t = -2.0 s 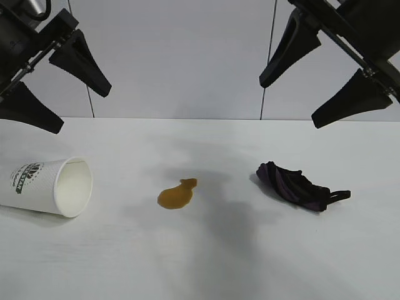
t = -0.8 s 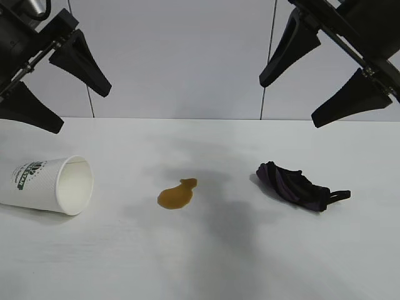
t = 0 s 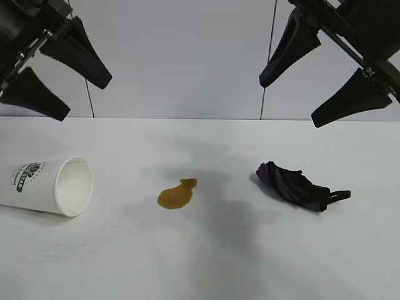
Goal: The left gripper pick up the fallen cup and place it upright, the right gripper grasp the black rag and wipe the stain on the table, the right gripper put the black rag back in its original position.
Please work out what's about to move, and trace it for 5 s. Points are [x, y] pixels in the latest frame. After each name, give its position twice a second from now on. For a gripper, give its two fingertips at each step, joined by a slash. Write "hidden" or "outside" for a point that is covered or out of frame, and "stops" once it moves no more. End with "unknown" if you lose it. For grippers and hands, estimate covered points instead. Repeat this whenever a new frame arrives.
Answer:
white paper cup: [45, 186] [45, 186] [45, 186] [45, 186] [45, 186] [45, 186] [45, 186] [46, 187] [51, 181] [72, 154] [87, 128]
left gripper: [107, 83]/[66, 116] [81, 43]/[65, 63] [58, 64]/[48, 99] [67, 96]/[44, 133] [70, 122]/[39, 161] [66, 139]/[30, 180] [71, 156]/[36, 200] [77, 168]/[46, 213] [84, 167]/[57, 211] [99, 137]/[86, 177] [107, 109]/[109, 140]

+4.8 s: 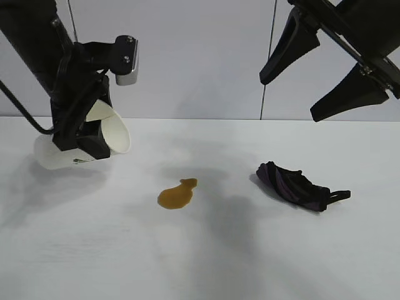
white paper cup: [84, 137] [92, 114] [66, 109] [66, 134] [72, 151] [80, 149] [77, 152] [74, 155] [73, 156] stops
left gripper: [107, 120]/[103, 156] [107, 91]/[117, 116] [72, 79]/[86, 99] [70, 105]/[86, 123] [76, 120]/[91, 140] [76, 123]/[92, 143] [71, 128]/[86, 149] [62, 135]/[78, 159] [37, 124]/[51, 141] [19, 116]/[32, 128] outside

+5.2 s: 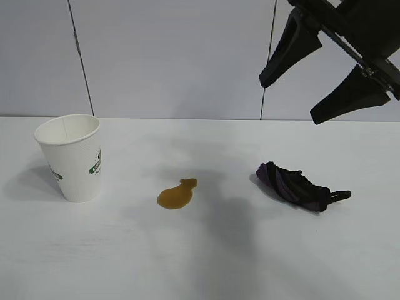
black and purple rag: [298, 187] [298, 187] [298, 187] [298, 187] [298, 187] [298, 187] [298, 187] [300, 188] [300, 189] [296, 189] [274, 192]
right gripper: [262, 83]/[314, 119] [262, 83]/[314, 119] [262, 83]/[314, 119] [263, 84]/[314, 120] [269, 106]/[319, 133] [272, 148]/[319, 158] [262, 173]/[302, 174] [260, 181]/[295, 178] [261, 183]/[294, 180] [275, 184]/[285, 182] [257, 183]/[263, 181]

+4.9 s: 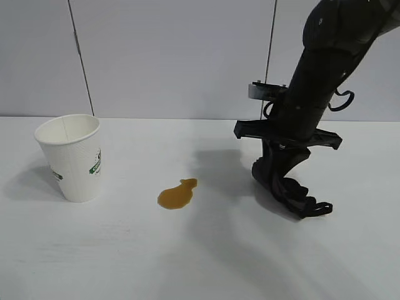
black and purple rag: [287, 190] [233, 198] [176, 192] [169, 191] [164, 193] [166, 198] [176, 199] [192, 194] [204, 189] [180, 184] [165, 179]
right gripper: [269, 182]/[275, 180] [219, 186]/[225, 186] [164, 184]/[171, 184] [158, 184]/[164, 185] [154, 188]/[160, 189] [157, 195]/[164, 196] [171, 196]/[177, 197] [185, 189]/[192, 189] [197, 181]/[203, 182] [174, 176]/[180, 177] [158, 172]/[164, 173]

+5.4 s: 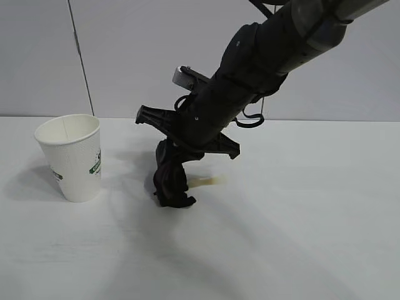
black and purple rag: [171, 178] [178, 181] [190, 186] [216, 190] [243, 193] [259, 198] [261, 203] [262, 208] stops
right gripper: [163, 171]/[169, 172] [172, 175]/[178, 177] [185, 182]/[191, 183] [212, 184]/[219, 185] [240, 186]/[246, 186] [250, 188]/[265, 189] [236, 189]/[272, 193] [226, 169]/[279, 177] [231, 90]/[289, 108] outside outside

